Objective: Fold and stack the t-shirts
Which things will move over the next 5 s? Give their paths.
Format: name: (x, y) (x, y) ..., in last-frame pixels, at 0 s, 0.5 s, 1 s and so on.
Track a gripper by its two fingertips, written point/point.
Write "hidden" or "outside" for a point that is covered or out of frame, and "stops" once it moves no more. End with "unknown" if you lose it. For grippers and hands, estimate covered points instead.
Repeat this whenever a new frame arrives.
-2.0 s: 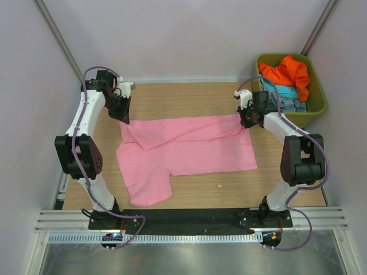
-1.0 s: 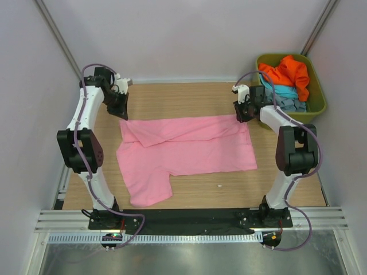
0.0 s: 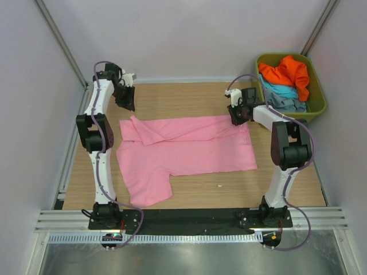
robot's left gripper: (132, 110)/(135, 110) (116, 116)/(125, 115) (116, 145)/(123, 141) (119, 152)/(124, 148) (117, 156)/(123, 152) (117, 155)/(123, 151) (117, 155)/(123, 151) (118, 154)/(123, 150) (118, 153)/(123, 149) (119, 150)/(124, 146) (123, 141)/(127, 136)
robot's right gripper: (232, 123)/(235, 121) (199, 113)/(202, 110) (170, 130)/(171, 127) (149, 137)/(149, 134) (145, 148)/(146, 146) (145, 145)/(145, 143) (146, 143)/(146, 143) (148, 139)/(148, 139) (150, 153)/(150, 153) (154, 154)/(154, 154) (154, 154)/(154, 154)

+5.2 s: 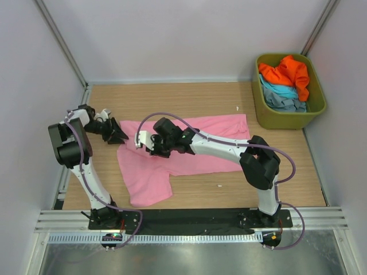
robot's left gripper: (125, 142)/(128, 138) (129, 143)/(132, 139) (128, 149)/(131, 146) (125, 154)/(129, 151) (126, 152)/(130, 148) (127, 146)/(130, 142) (130, 147)/(132, 145) (131, 150)/(131, 149) (128, 153)/(131, 150) (127, 149)/(130, 147) (129, 148)/(132, 146)

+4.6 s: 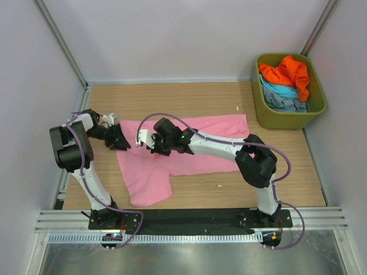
robot's left gripper: (127, 149)/(130, 147) (130, 147)/(132, 146) (131, 149)/(131, 149) (131, 150)/(132, 149) (125, 160)/(130, 156) (126, 158)/(131, 154) (133, 161)/(138, 157) (131, 155)/(135, 151) (129, 147)/(134, 143) (134, 148)/(138, 143) (133, 142)/(138, 137)
robot's right gripper: (156, 151)/(156, 151) (156, 151)/(156, 151) (156, 150)/(156, 150) (156, 150)/(156, 150) (156, 150)/(156, 150) (156, 150)/(156, 150) (156, 149)/(156, 149) (157, 148)/(157, 148) (161, 150)/(161, 150) (171, 150)/(171, 150) (173, 140)/(177, 133)

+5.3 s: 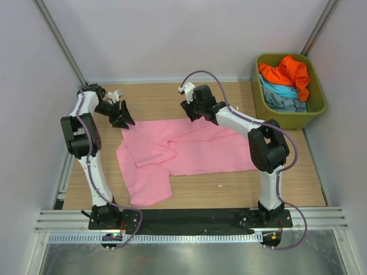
pink t-shirt: (177, 152) (177, 152) (176, 149) (174, 140) (171, 133) (169, 130) stops
robot's left gripper: (130, 128)/(135, 124) (128, 134)/(134, 130) (127, 133)/(134, 130) (127, 125)/(135, 123) (123, 108)/(137, 106) (128, 106)/(143, 105) (127, 131)/(140, 127) (127, 135)/(140, 131) (125, 136)/(139, 132) (124, 134)/(138, 129) (122, 115)/(136, 112)
robot's right gripper: (187, 116)/(193, 110) (208, 118)/(215, 114) (223, 121)/(231, 118) (223, 111)/(231, 109) (221, 106)/(228, 104) (224, 103)/(233, 101) (226, 111)/(234, 108) (226, 111)/(233, 108) (231, 120)/(231, 120) (229, 122)/(230, 122) (224, 116)/(226, 115)

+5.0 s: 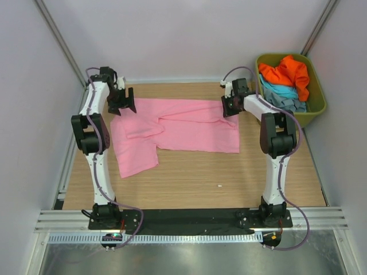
robot's left gripper: (122, 115)/(136, 112) (123, 117)/(137, 115) (122, 113)/(138, 113) (107, 101)/(127, 98) (118, 153)/(132, 143) (113, 162)/(126, 151) (113, 164)/(126, 151) (113, 164)/(126, 151) (116, 167)/(127, 156) (120, 165)/(129, 157) (122, 169)/(129, 163)
robot's right gripper: (224, 116)/(226, 116) (225, 114)/(227, 113) (225, 104)/(227, 103) (232, 101)/(241, 98) (237, 138)/(243, 139) (235, 145)/(241, 147) (235, 140)/(241, 141) (237, 142)/(238, 142) stops

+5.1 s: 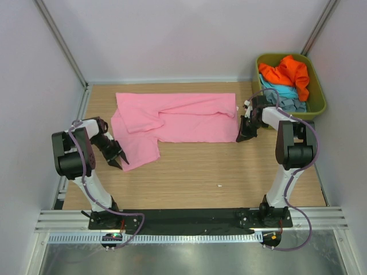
pink t-shirt: (169, 123) (169, 123) (169, 120) (170, 115) (173, 109) (174, 107) stops
robot's left gripper: (122, 168)/(128, 163) (126, 163)/(126, 163) (124, 146)/(124, 146) (121, 123)/(121, 123) (129, 99)/(129, 99) (131, 91)/(131, 91) (129, 87)/(129, 87) (115, 90)/(125, 87) (120, 94)/(131, 90) (133, 104)/(143, 103) (139, 94)/(156, 99)
robot's right gripper: (237, 141)/(237, 141) (238, 140)/(238, 140) (240, 129)/(240, 129) (240, 108)/(240, 108) (238, 100)/(238, 100) (235, 97)/(235, 97) (233, 94)/(233, 94) (232, 92)/(239, 92) (224, 95)/(230, 95) (212, 102)/(217, 103) (209, 110)/(216, 109)

